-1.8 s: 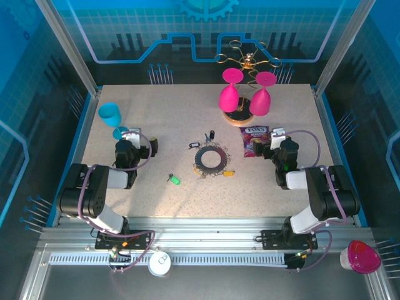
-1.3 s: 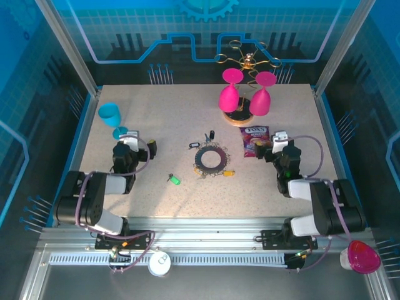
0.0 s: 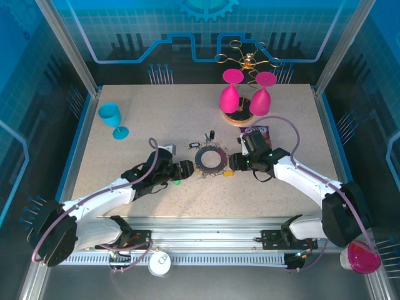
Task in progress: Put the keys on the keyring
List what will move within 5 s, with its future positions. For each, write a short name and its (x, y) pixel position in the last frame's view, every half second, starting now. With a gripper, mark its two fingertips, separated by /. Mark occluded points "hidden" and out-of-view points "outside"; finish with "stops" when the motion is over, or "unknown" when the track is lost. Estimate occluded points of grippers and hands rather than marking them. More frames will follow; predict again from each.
robot's left gripper: (176, 168)/(191, 166) (183, 163)/(199, 161) (183, 164)/(199, 161) (183, 164)/(199, 160) (184, 163)/(200, 160) (179, 164)/(196, 160) (169, 168)/(183, 163) (187, 167)/(193, 162) (188, 168)/(193, 164) (191, 168)/(193, 165) (194, 162)/(195, 162)
robot's right gripper: (232, 162)/(243, 161) (230, 158)/(237, 157) (228, 160)/(232, 159) (228, 162)/(229, 162) (227, 175)/(231, 175) (235, 159)/(240, 159) (233, 163)/(238, 163) stops

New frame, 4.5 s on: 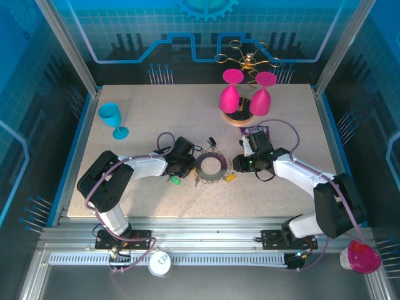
metal keyring disc with keys: (211, 166) (214, 164) (216, 164) (218, 166) (220, 168) (221, 169) (220, 170) (219, 172) stops
robot's left gripper: (191, 168)/(193, 165) (194, 162)/(195, 162) (202, 154)/(202, 154) (207, 153)/(207, 153) (212, 154)/(212, 154) (214, 155)/(214, 155) (202, 155)/(207, 162) (199, 170)/(203, 170) (208, 171)/(211, 169) (208, 166)/(210, 164) (208, 164)/(208, 164)
robot's right gripper: (235, 165)/(240, 165) (235, 164)/(241, 163) (237, 160)/(243, 160) (228, 153)/(236, 143) (218, 162)/(221, 152) (218, 161)/(218, 160) (218, 163)/(218, 163) (218, 165)/(218, 164) stops

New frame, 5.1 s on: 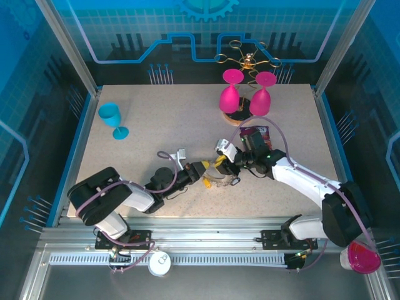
metal keyring disc with keys: (219, 173) (218, 175) (216, 172) (209, 158) (209, 168) (215, 176) (213, 174) (211, 174) (211, 175) stops
robot's left gripper: (208, 163)/(208, 163) (213, 148)/(213, 149) (210, 158)/(210, 158) (207, 150)/(207, 150) (211, 154)/(211, 155) (214, 163)/(214, 163) (214, 164)/(214, 164) (214, 164)/(214, 164) (214, 165)/(214, 165) (214, 165)/(214, 165) (212, 165)/(212, 167)
robot's right gripper: (215, 166)/(217, 162) (226, 155)/(235, 144) (230, 156)/(237, 146) (227, 157)/(232, 149) (219, 162)/(221, 156) (218, 165)/(219, 160) (215, 168)/(216, 165) (215, 167)/(216, 164) (216, 167)/(216, 164) (215, 166)/(216, 165) (215, 168)/(215, 168)

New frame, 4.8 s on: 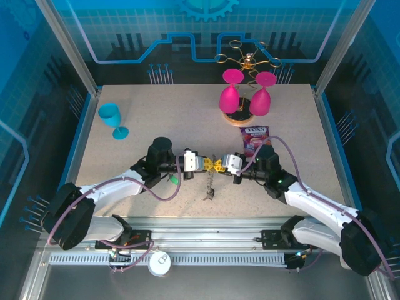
metal keyring disc with keys: (211, 176) (210, 179) (209, 180) (207, 181) (206, 181) (207, 181) (208, 181) stops
robot's left gripper: (213, 165)/(213, 165) (210, 169)/(210, 169) (208, 170)/(208, 170) (209, 170)/(209, 171) (210, 171)/(210, 171) (209, 169)/(209, 171) (206, 169)/(206, 172) (203, 169)/(203, 174) (204, 172)/(204, 177) (205, 172)/(205, 172) (209, 177)/(209, 177)
robot's right gripper: (215, 166)/(215, 165) (214, 170)/(214, 170) (214, 175)/(215, 169) (212, 173)/(213, 169) (212, 173)/(212, 169) (212, 171)/(213, 171) (210, 175)/(210, 174) (211, 174)/(211, 173) (209, 172)/(209, 172) (210, 174)/(210, 170) (212, 179)/(212, 172)

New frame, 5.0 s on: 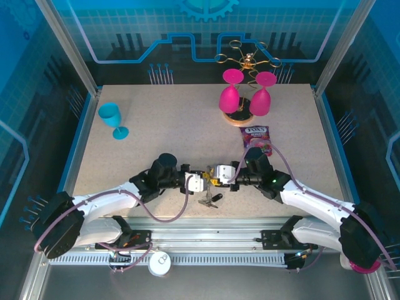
robot's left gripper: (209, 177)/(209, 177) (209, 174)/(209, 174) (209, 176)/(209, 176) (209, 178)/(209, 178) (208, 172)/(208, 181) (204, 171)/(205, 183) (204, 177)/(205, 186) (207, 172)/(209, 182) (206, 168)/(209, 179) (202, 170)/(205, 182) (203, 175)/(206, 185)

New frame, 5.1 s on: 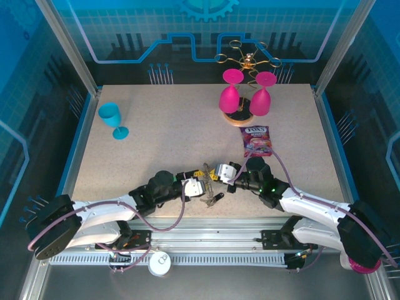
metal keyring disc with keys: (208, 182) (208, 182) (208, 181) (208, 182) (209, 183) (207, 182) (210, 188) (212, 187) (214, 183) (217, 179) (212, 181)
robot's left gripper: (204, 175)/(207, 185) (207, 175)/(210, 184) (206, 172)/(209, 180) (207, 174)/(208, 177) (207, 177)/(207, 178) (205, 178)/(205, 178) (208, 182)/(208, 183) (208, 176)/(208, 180) (209, 171)/(209, 171) (209, 166)/(209, 166) (211, 165)/(211, 165)
robot's right gripper: (211, 174)/(211, 173) (211, 174)/(211, 173) (211, 173)/(211, 172) (211, 173)/(211, 172) (213, 174)/(218, 163) (215, 183)/(216, 177) (210, 184)/(211, 179) (209, 179)/(209, 179) (211, 171)/(211, 171) (215, 173)/(217, 165) (214, 169)/(216, 164)

